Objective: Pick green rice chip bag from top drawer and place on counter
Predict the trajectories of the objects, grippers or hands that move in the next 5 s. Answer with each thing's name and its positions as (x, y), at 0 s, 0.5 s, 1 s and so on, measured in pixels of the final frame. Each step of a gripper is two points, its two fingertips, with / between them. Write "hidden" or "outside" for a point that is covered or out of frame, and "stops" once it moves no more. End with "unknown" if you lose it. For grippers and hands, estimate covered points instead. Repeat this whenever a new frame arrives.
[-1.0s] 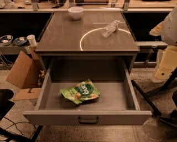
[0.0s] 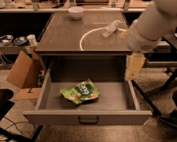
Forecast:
green rice chip bag: (80, 92) (80, 92) (80, 92) (80, 92) (80, 92) (80, 92) (80, 92) (78, 92) (77, 92) (74, 90) (62, 79)
robot gripper with yellow fingers: (129, 79)/(121, 35) (112, 81)/(99, 45) (104, 87)/(90, 57) (99, 94)/(86, 68) (96, 102)/(84, 77) (96, 102)/(84, 77) (90, 101)/(79, 82) (82, 100)/(75, 88) (79, 99)/(74, 90) (77, 97)/(72, 89) (65, 86)/(60, 78)

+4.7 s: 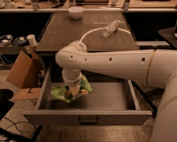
green rice chip bag: (72, 88) (57, 74) (48, 55) (41, 32) (35, 9) (50, 3) (63, 6) (73, 16) (76, 27) (75, 29) (73, 32)
robot gripper with yellow fingers: (74, 96)/(70, 88) (60, 81)/(56, 73) (53, 60)/(48, 52) (49, 35)/(43, 28) (45, 10)/(39, 4) (59, 6)/(54, 1) (70, 11)/(64, 4) (77, 21)/(70, 12) (80, 31)/(74, 23) (79, 32)/(73, 23) (78, 33)/(70, 20)

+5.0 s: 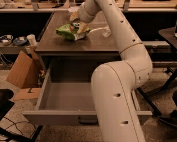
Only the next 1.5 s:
robot gripper with yellow fingers: (78, 33)/(70, 20) (81, 31)/(72, 16) (84, 28)/(73, 11) (86, 27)/(74, 8)

